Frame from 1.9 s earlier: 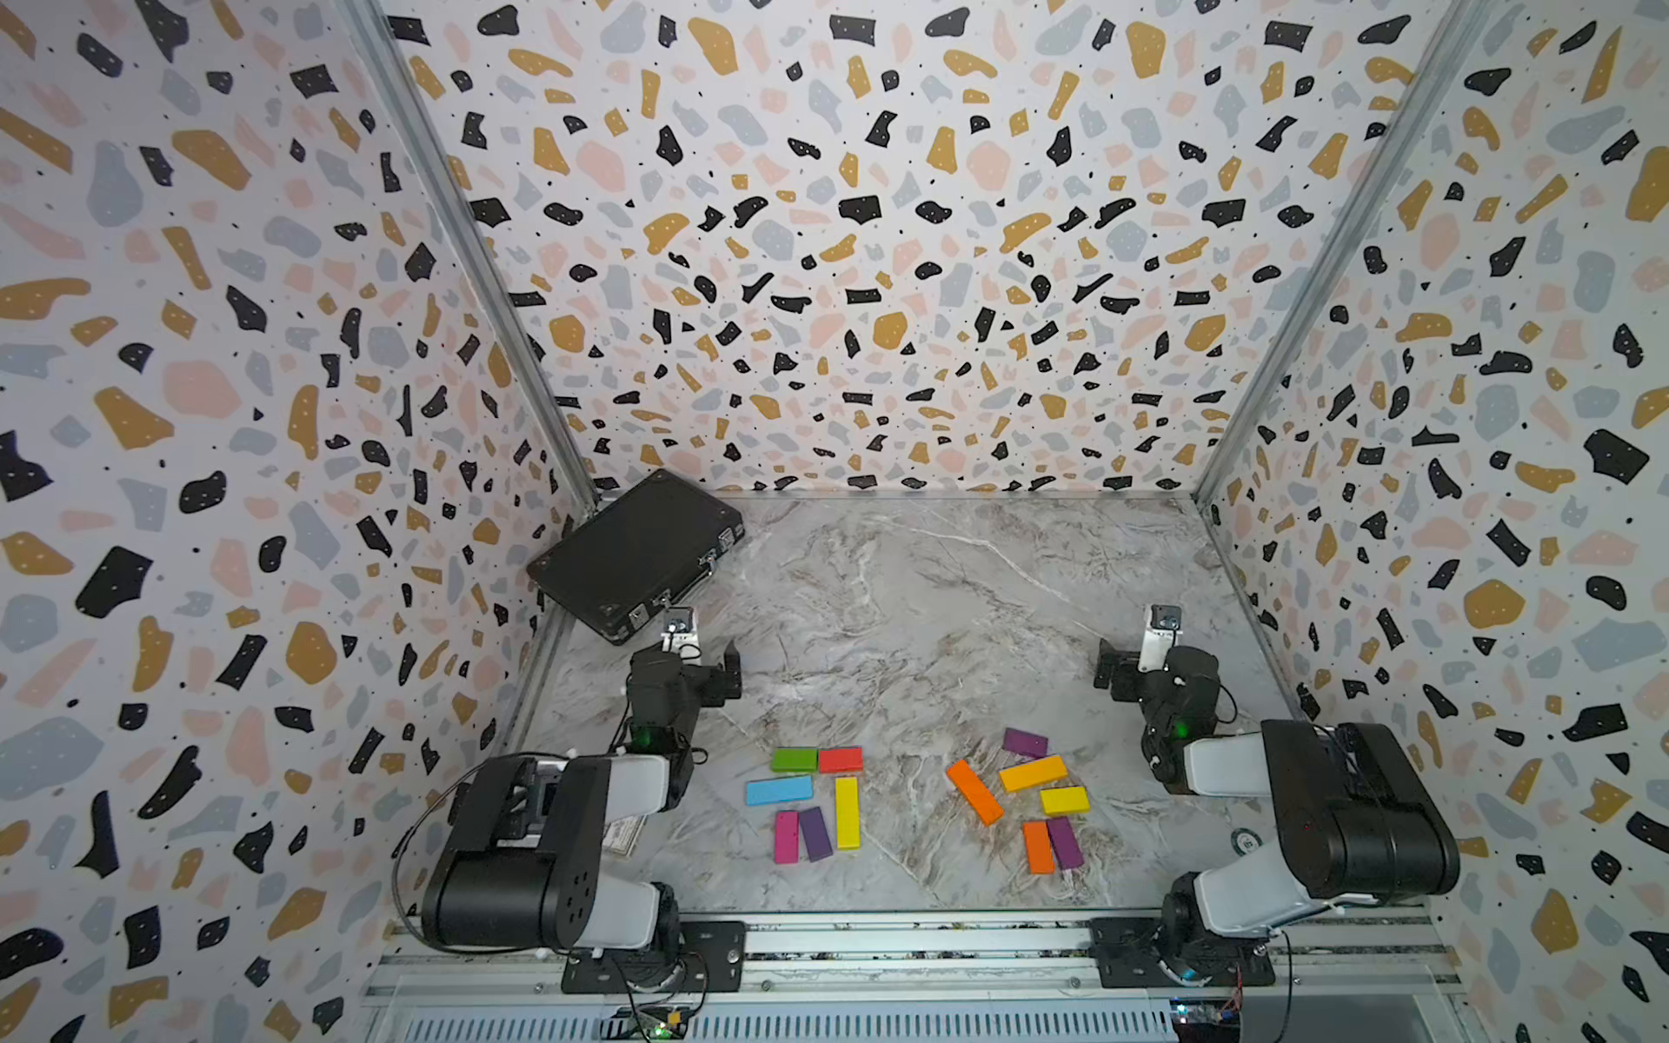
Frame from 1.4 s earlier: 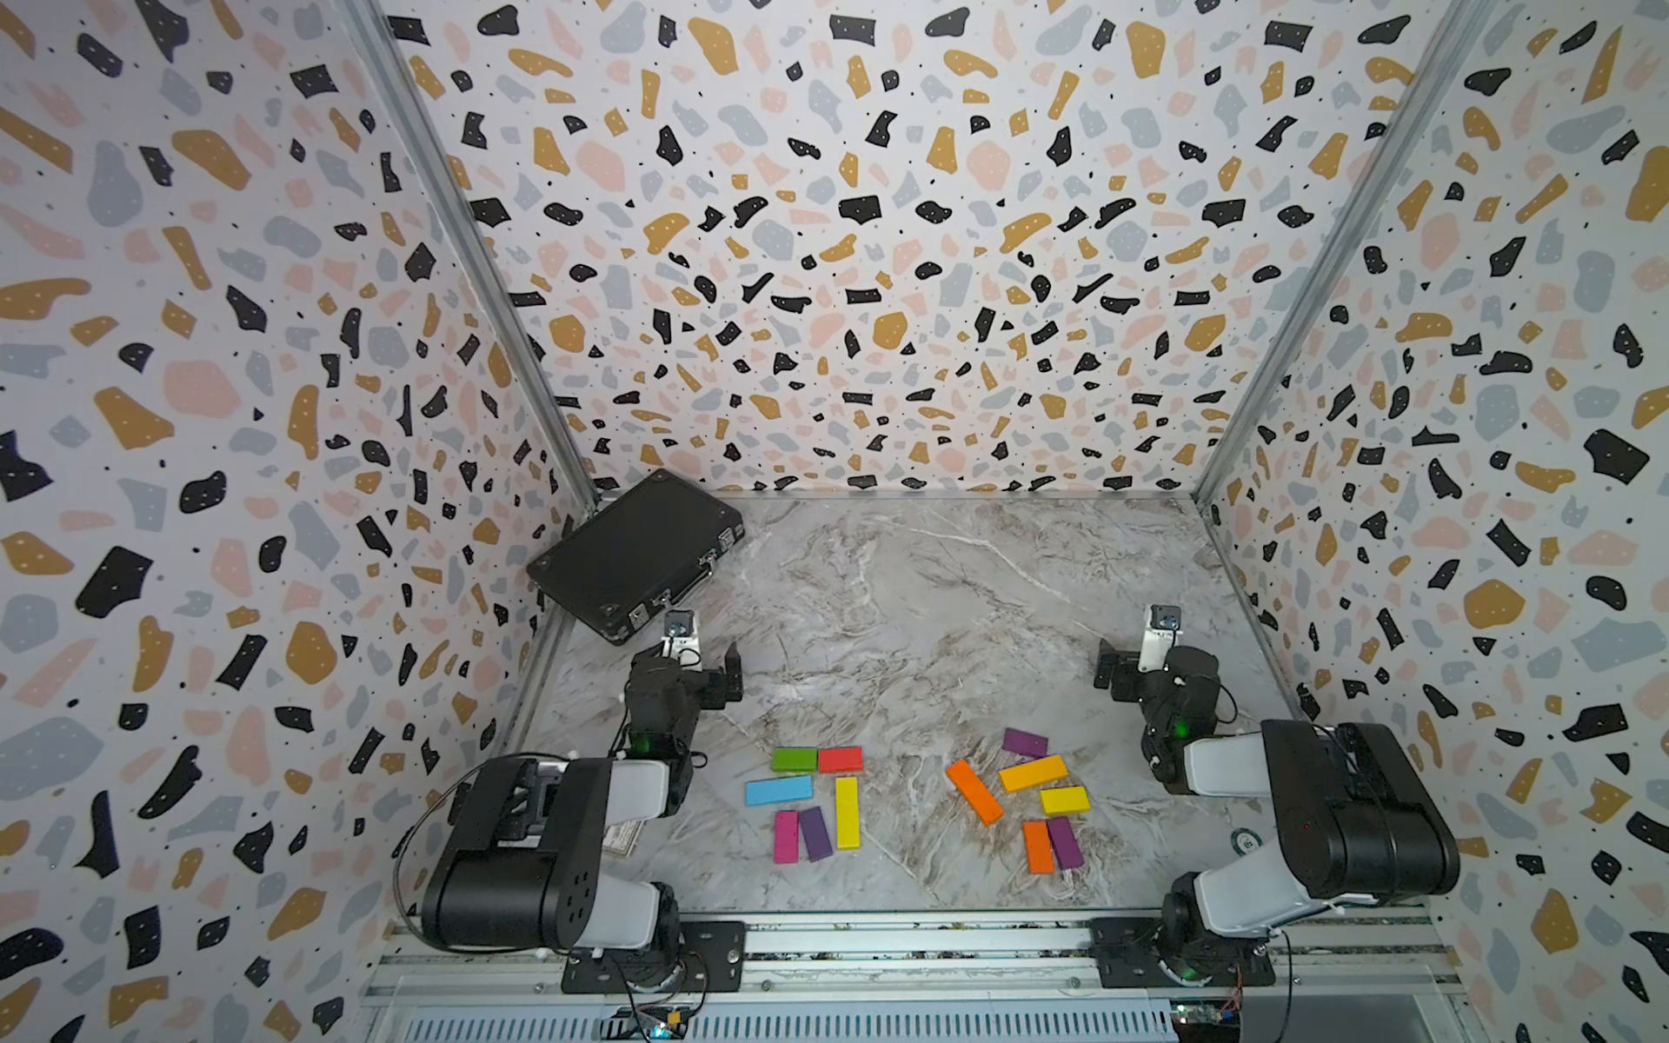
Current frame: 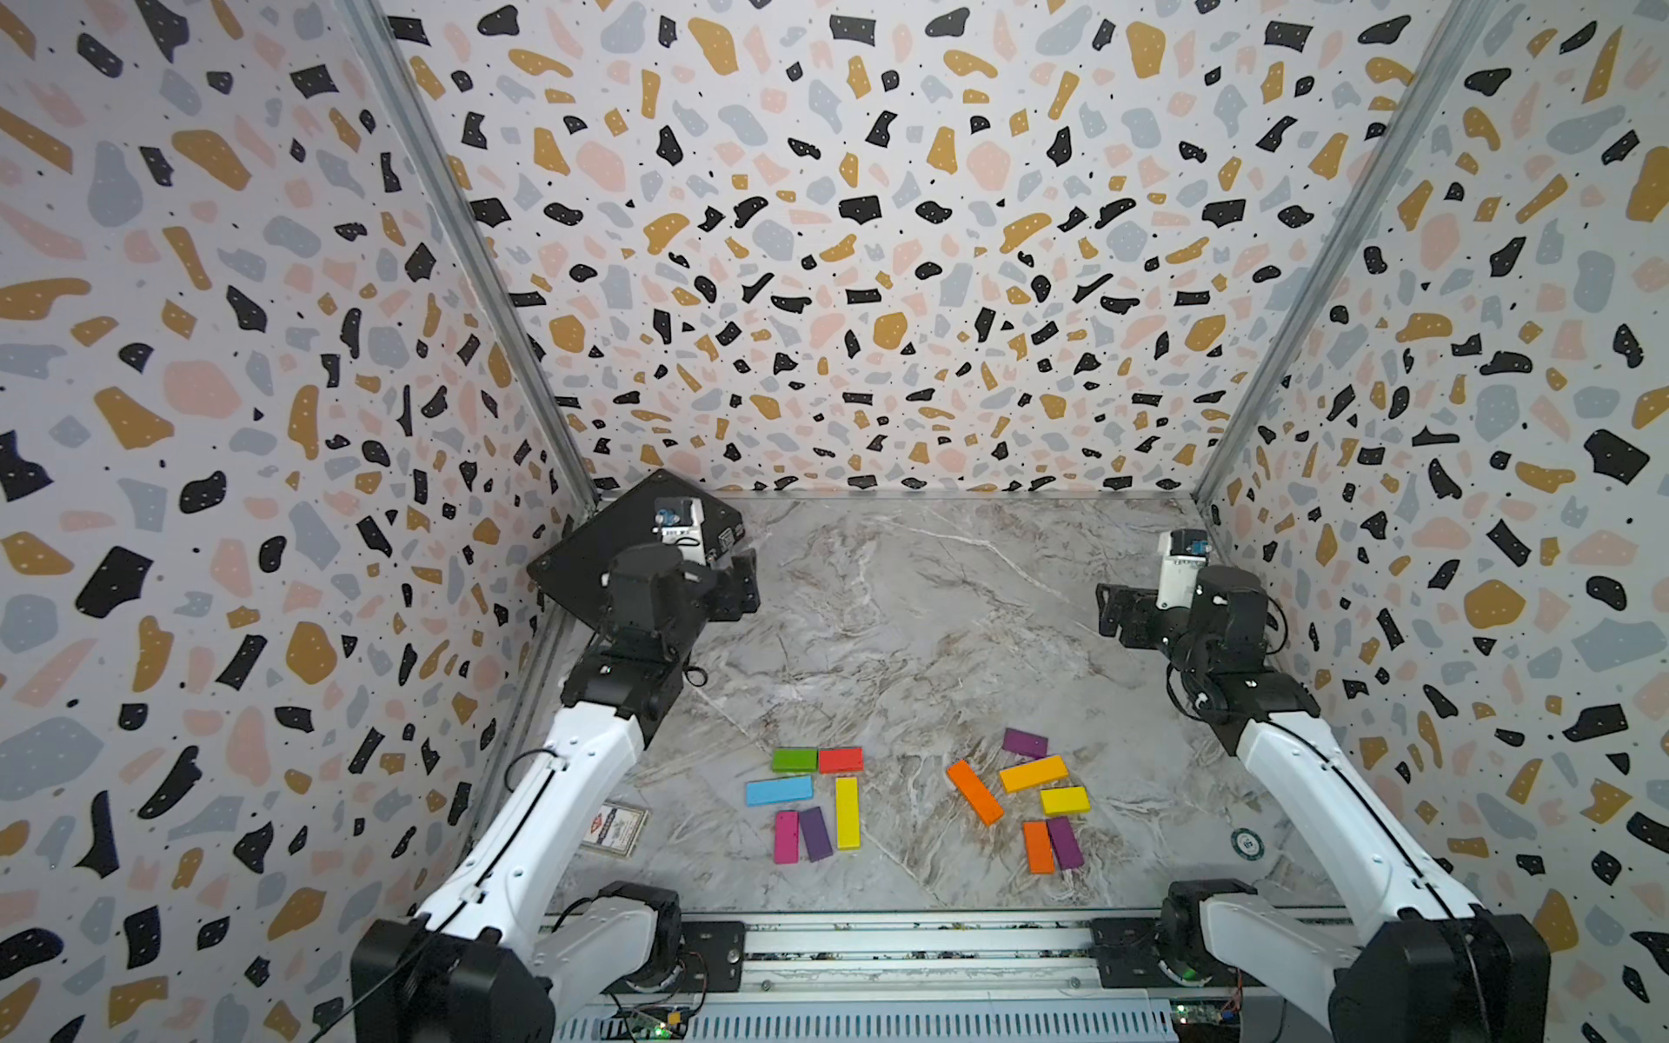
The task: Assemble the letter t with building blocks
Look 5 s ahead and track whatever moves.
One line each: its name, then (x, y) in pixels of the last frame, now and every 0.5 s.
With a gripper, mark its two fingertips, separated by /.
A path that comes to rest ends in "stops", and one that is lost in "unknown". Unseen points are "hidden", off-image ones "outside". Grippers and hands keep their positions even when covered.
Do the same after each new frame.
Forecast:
long yellow block: (848, 811) (848, 811) (848, 811) (848, 811) (848, 811) (848, 811) (848, 811) (851, 814) (856, 821) (850, 788) (837, 727)
left gripper: (751, 555)/(748, 595) (803, 655)/(792, 702) (813, 717)/(800, 763) (827, 750)/(814, 794) (857, 773)/(842, 812) (874, 801)/(836, 810) (874, 804)/(831, 807) (870, 807)/(836, 807) (871, 811)/(843, 811) (866, 777)/(837, 777) (853, 715)/(824, 715)
right gripper: (1101, 628)/(1101, 589) (1014, 747)/(979, 701) (946, 839)/(906, 795) (937, 848)/(895, 806) (952, 850)/(910, 806) (983, 877)/(935, 831) (981, 888)/(928, 843) (979, 895)/(924, 851) (981, 895)/(925, 850) (978, 855)/(924, 810) (970, 788)/(922, 749)

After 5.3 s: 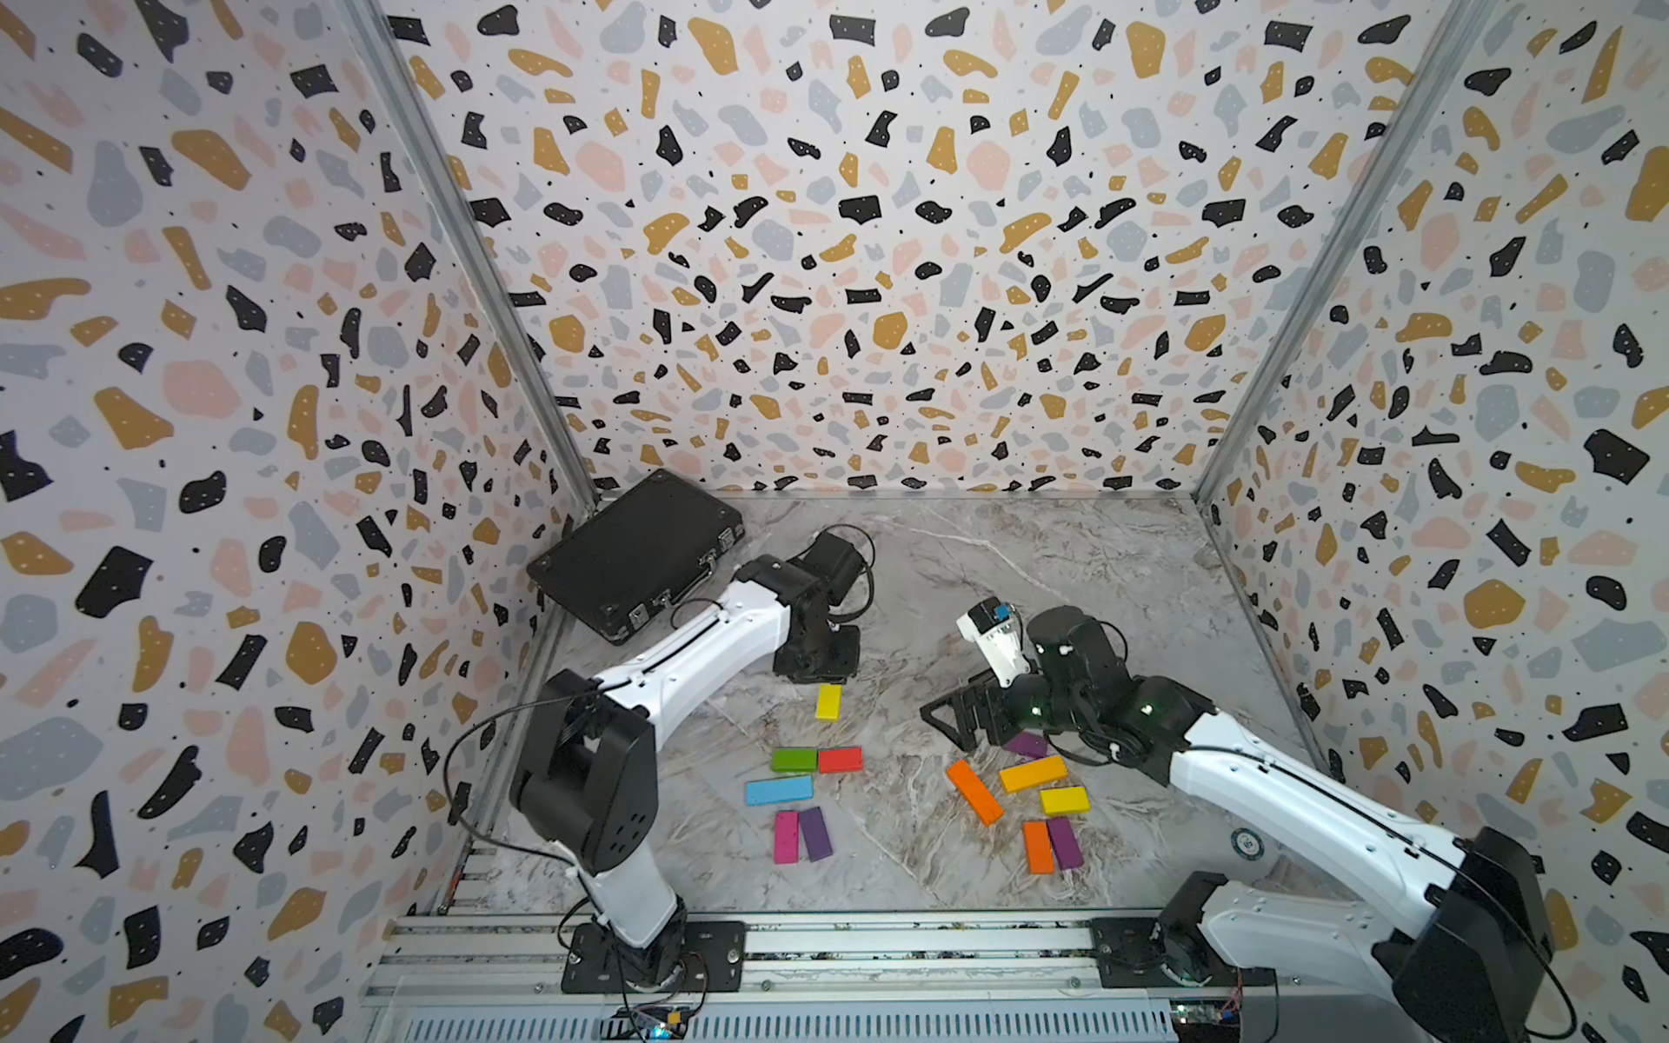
long yellow block: (829, 691) (828, 640) (817, 617) stops
left gripper: (845, 678)/(816, 678) (841, 627)/(816, 627) (830, 607)/(807, 607) (825, 602)/(802, 602) (827, 602)/(803, 602) (827, 602)/(803, 602) (827, 602)/(803, 602) (827, 602)/(803, 602) (827, 602)/(802, 602) stops
right gripper: (965, 748)/(921, 712) (948, 687)/(907, 657) (944, 664)/(905, 637) stops

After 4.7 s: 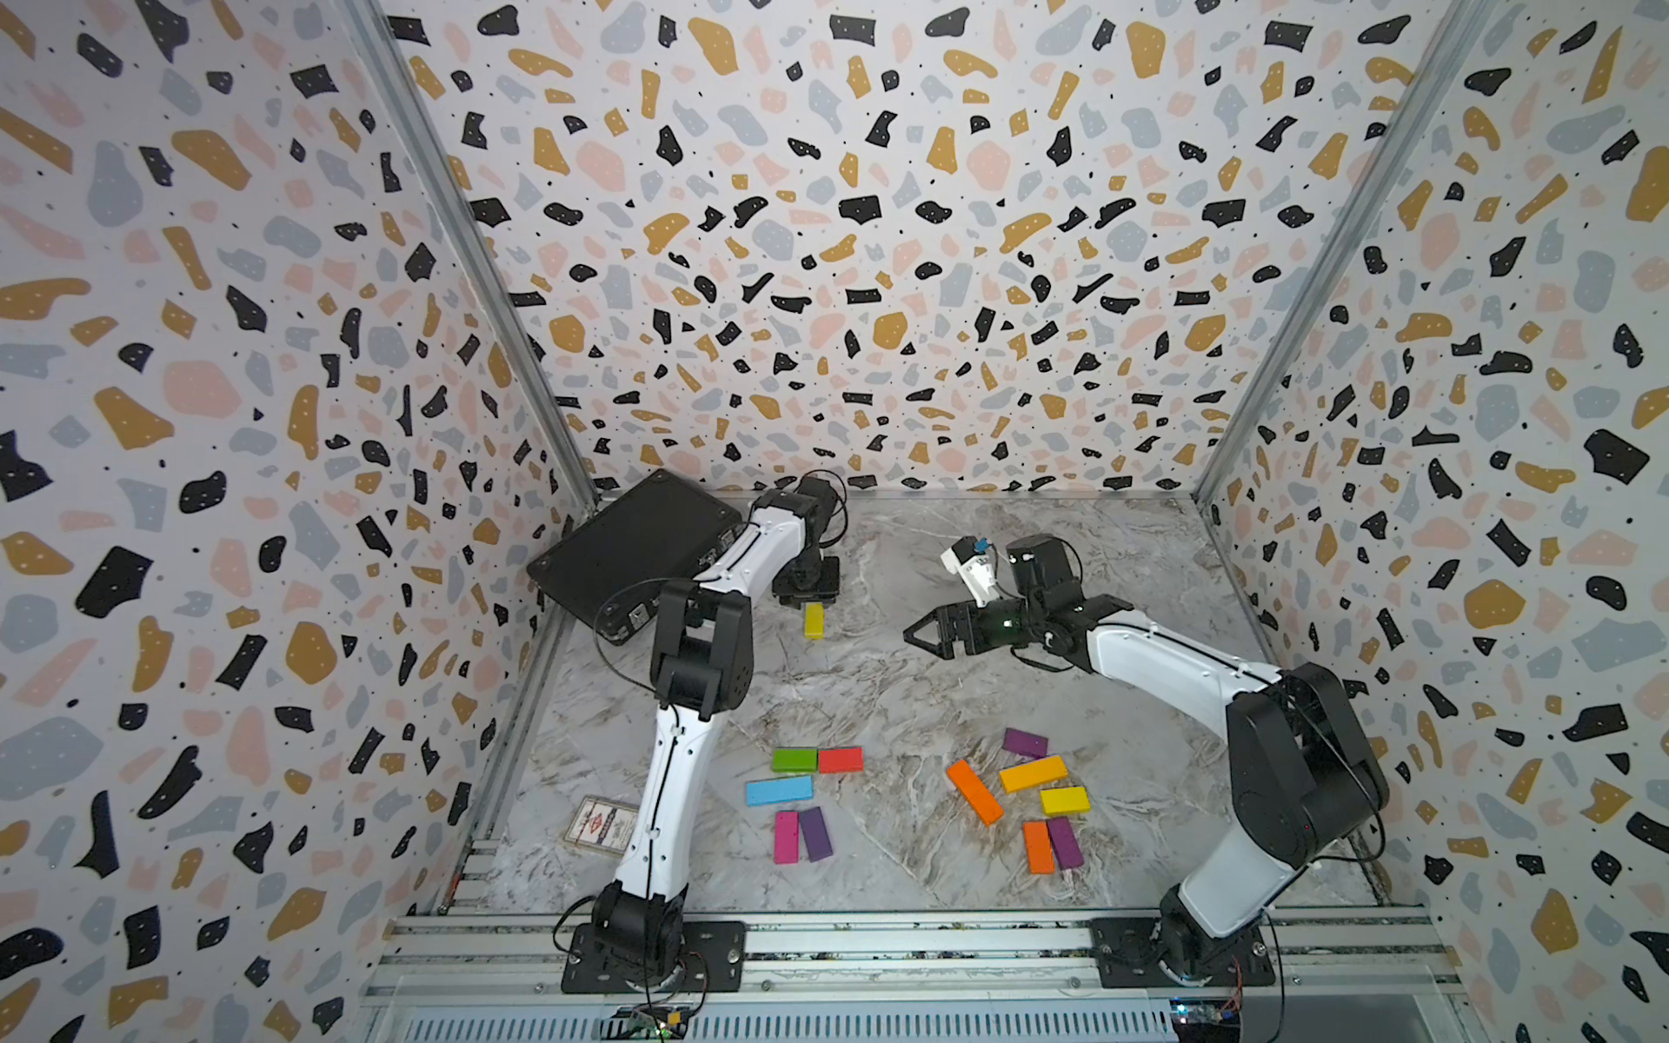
left gripper: (829, 602)/(795, 602) (823, 600)/(785, 600) (808, 648)/(786, 665) (809, 717)/(797, 746) (811, 738)/(803, 768) (811, 741)/(806, 769) (813, 741)/(808, 767) (808, 714)/(800, 751) (787, 689)/(799, 729) (730, 662)/(761, 704) (725, 647)/(759, 686)
right gripper: (944, 660)/(902, 634) (952, 670)/(913, 644) (951, 724)/(906, 695) (951, 783)/(904, 748) (953, 798)/(906, 761) (955, 798)/(907, 761) (955, 798)/(907, 761) (941, 777)/(894, 747) (921, 786)/(880, 765) (900, 785)/(866, 764) (863, 774)/(863, 743)

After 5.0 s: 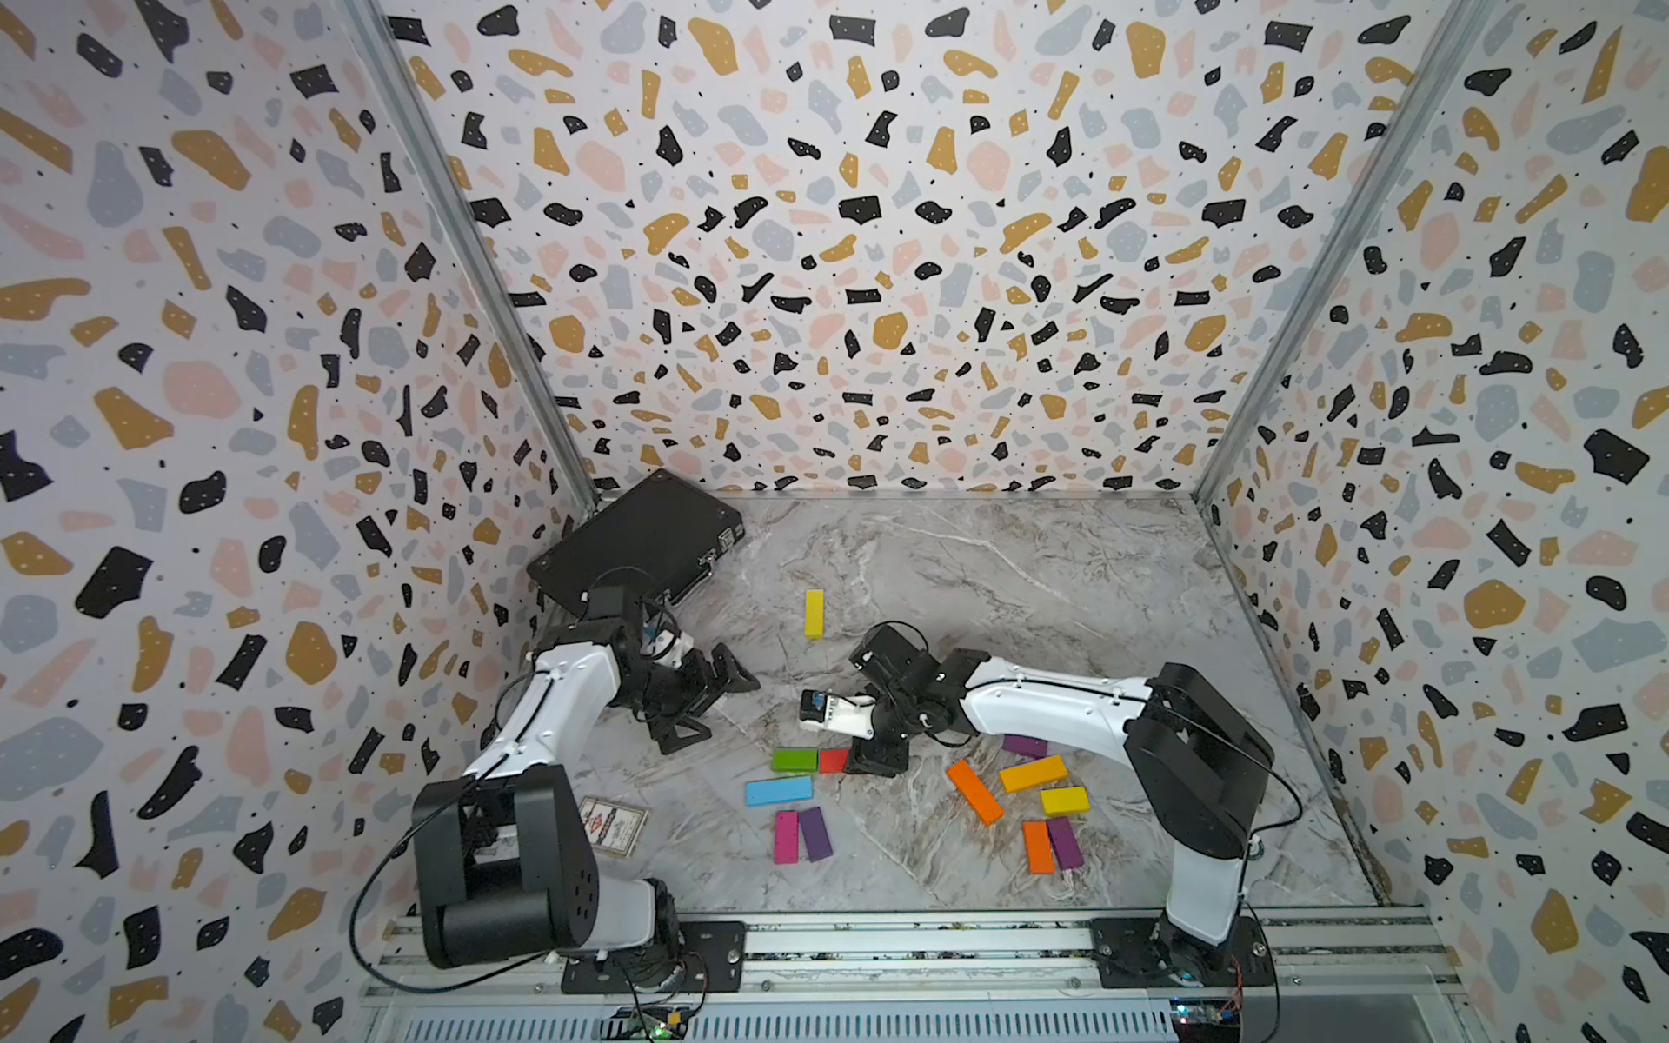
red block: (840, 759) (840, 759) (838, 761) (837, 761) (850, 720) (847, 647) (857, 623) (854, 612) stops
left gripper: (725, 647)/(759, 686) (723, 643)/(757, 684) (722, 641)/(756, 683) (722, 641)/(756, 683) (720, 621)/(754, 658) (718, 573)/(751, 605) (720, 548)/(748, 576) stops
right gripper: (863, 774)/(863, 743) (854, 776)/(854, 745) (850, 775)/(850, 748) (850, 774)/(850, 748) (861, 735)/(863, 709) (860, 662)/(862, 636) (865, 636)/(868, 613) (862, 625)/(867, 601) stops

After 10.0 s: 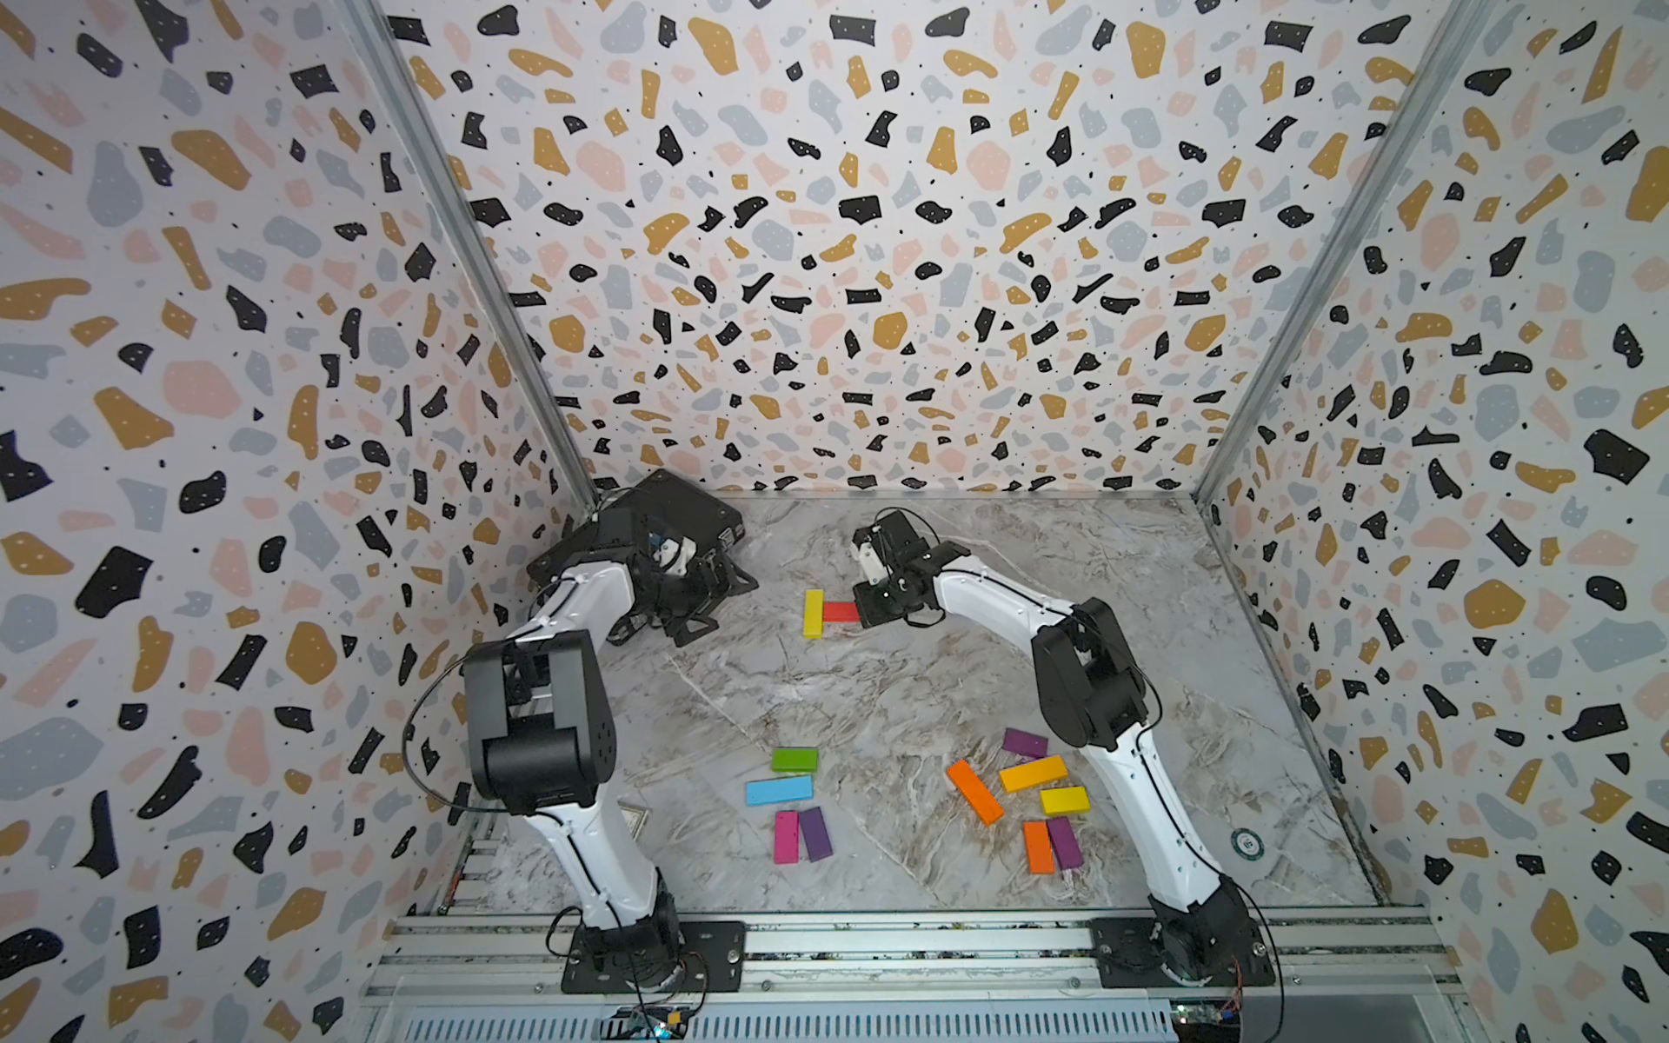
green block: (793, 759) (793, 759) (793, 759) hidden (793, 759) (793, 759) (790, 759) (781, 728) (771, 697) (763, 630) (765, 614)
left gripper: (728, 548)/(756, 581) (785, 609)/(794, 649) (817, 695)/(811, 736) (816, 731)/(808, 769) (801, 738)/(795, 767) (795, 743)/(793, 769) (790, 746)/(790, 769) (781, 715)/(781, 738) (771, 684)/(771, 708) (763, 617)/(763, 639) (765, 601)/(765, 621)
right gripper: (863, 623)/(858, 608) (897, 668)/(878, 647) (913, 751)/(884, 729) (925, 772)/(891, 743) (923, 772)/(884, 741) (915, 785)/(868, 754) (915, 785)/(863, 754) (903, 765)/(853, 736) (892, 745)/(842, 718) (891, 693)/(844, 669) (892, 681)/(845, 659)

